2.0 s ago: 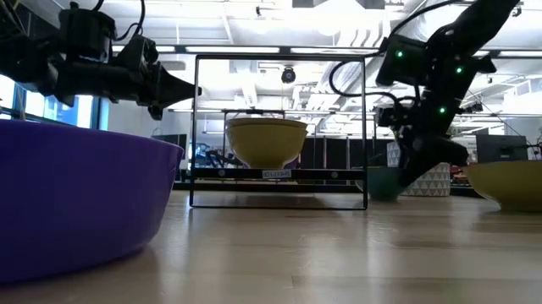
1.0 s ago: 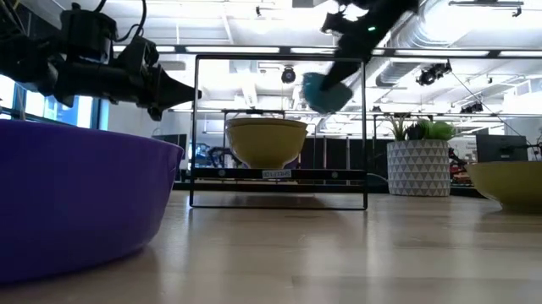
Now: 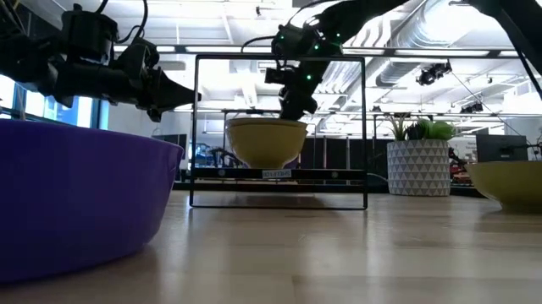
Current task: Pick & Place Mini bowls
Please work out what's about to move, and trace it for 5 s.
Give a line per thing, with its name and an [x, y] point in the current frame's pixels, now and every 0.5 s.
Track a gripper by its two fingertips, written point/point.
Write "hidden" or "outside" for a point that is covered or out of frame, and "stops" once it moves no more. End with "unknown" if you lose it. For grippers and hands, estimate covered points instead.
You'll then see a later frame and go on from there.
robot's left gripper: [201, 96]/[201, 96] [201, 98]/[201, 98] [201, 98]/[201, 98] [201, 98]/[201, 98] [201, 99]/[201, 99] [201, 99]/[201, 99] [199, 107]/[199, 107] [197, 113]/[197, 113] [213, 93]/[213, 93] [201, 106]/[201, 106] [167, 108]/[167, 108]
robot's right gripper: [276, 133]/[276, 132] [274, 143]/[274, 143] [274, 147]/[274, 147] [270, 138]/[269, 135] [273, 140]/[273, 140] [272, 118]/[272, 118] [265, 98]/[265, 98] [316, 65]/[316, 65] [367, 70]/[367, 70] [372, 76]/[372, 76] [371, 78]/[371, 78]

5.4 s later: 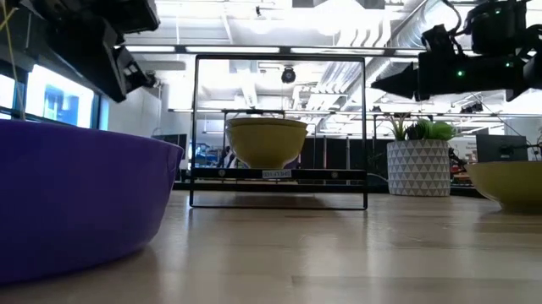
purple bowl: [78, 198] [78, 198] [77, 197] [74, 197] [67, 178] [89, 120] [153, 137] [165, 171] [162, 179] stops
robot's left gripper: [121, 100]/[121, 100] [97, 104]/[97, 104] [77, 117]/[69, 101] [77, 164]/[70, 148] [55, 187]/[54, 186] [93, 92]/[93, 91] [160, 134]/[160, 134] [152, 167]/[152, 167] [152, 166]/[155, 166] [171, 129]/[172, 129] [168, 117]/[168, 116]
robot's right gripper: [371, 84]/[371, 84] [371, 90]/[371, 90] [371, 93]/[371, 93] [371, 94]/[371, 94] [371, 94]/[371, 94] [371, 94]/[371, 94] [371, 94]/[371, 94] [371, 94]/[371, 94] [371, 94]/[371, 94] [372, 99]/[372, 99] [373, 99]/[373, 99]

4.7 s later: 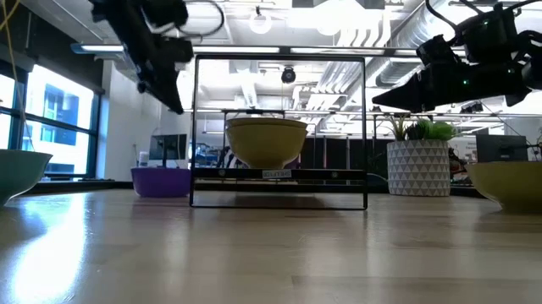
purple bowl: [162, 182] [162, 182] [162, 182] [160, 181] [158, 168] [193, 114] [215, 86] [231, 80] [253, 87] [271, 115] hidden
robot's left gripper: [182, 115]/[182, 115] [162, 127]/[163, 126] [154, 163]/[153, 165] [152, 179]/[151, 183] [154, 177]/[154, 177] [201, 110]/[201, 110] [227, 74]/[227, 74] [238, 66]/[238, 66] [266, 79]/[266, 79] [277, 123]/[277, 123] [276, 139]/[276, 139]

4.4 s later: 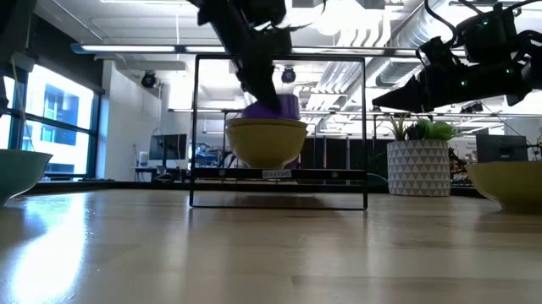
yellow bowl: [514, 185] [514, 185] [514, 185] [514, 185] [514, 185] [514, 185] [514, 185] [514, 185] [514, 185] [514, 185] [490, 179]
robot's left gripper: [278, 113]/[278, 113] [276, 139]/[276, 139] [275, 137]/[276, 137] [277, 117]/[278, 116] [270, 91]/[270, 91] [247, 101]/[247, 101] [229, 109]/[229, 109] [215, 113]/[215, 113] [216, 105]/[216, 105] stops
robot's right gripper: [373, 102]/[373, 102] [373, 102]/[373, 102] [373, 102]/[373, 102] [373, 103]/[373, 103] [373, 105]/[373, 105] [373, 105]/[373, 105] [377, 123]/[377, 123] [419, 118]/[419, 118] [494, 126]/[493, 127] outside/[531, 166] [501, 180]/[500, 180]

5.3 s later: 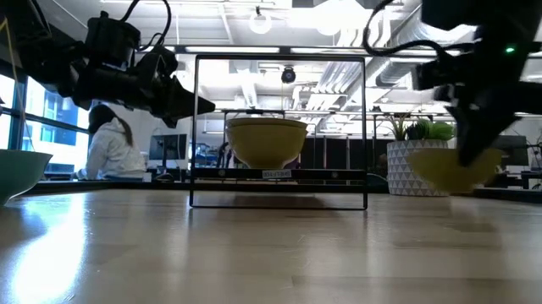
yellow bowl: [455, 170] [404, 177] [401, 183] [401, 183] [400, 183] [397, 183] [383, 157] [333, 108] [293, 90] [273, 95] [271, 104]
robot's left gripper: [215, 107]/[215, 107] [215, 107]/[215, 107] [215, 107]/[215, 107] [215, 108]/[215, 108] [213, 110]/[213, 110] [210, 110]/[210, 110] [197, 112]/[197, 112] stops
robot's right gripper: [467, 166]/[466, 165] [424, 172]/[422, 172] [417, 167]/[407, 163] [397, 124]/[396, 128] [386, 166]/[385, 171] [381, 177]/[381, 179] [383, 169]/[383, 170] [335, 99]/[335, 99] [290, 103]/[290, 104] [280, 106]/[281, 107] [276, 115]/[276, 116]

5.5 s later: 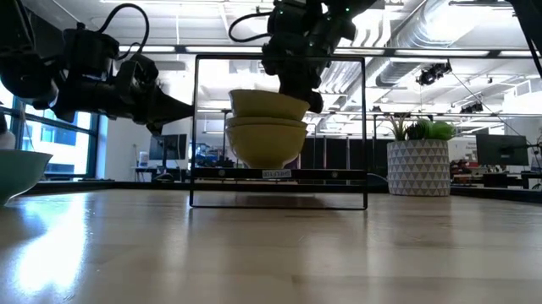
yellow bowl: [268, 113] [267, 125] [266, 132] [267, 129] stops
robot's left gripper: [196, 110]/[196, 110] [196, 110]/[196, 110] [196, 110]/[196, 110] [196, 110]/[196, 110] [196, 110]/[196, 110] [196, 110]/[196, 110] [194, 107]/[194, 107] [200, 96]/[200, 96] [152, 87]/[152, 87] [63, 127]/[54, 116] [68, 154]/[48, 144]
robot's right gripper: [275, 117]/[275, 118] [271, 124]/[272, 124] [273, 111]/[275, 117] [274, 112]/[274, 112] [263, 110]/[263, 110] [263, 110]/[263, 110] [298, 71]/[298, 71] [358, 75]/[358, 75] [371, 80]/[371, 80] stops

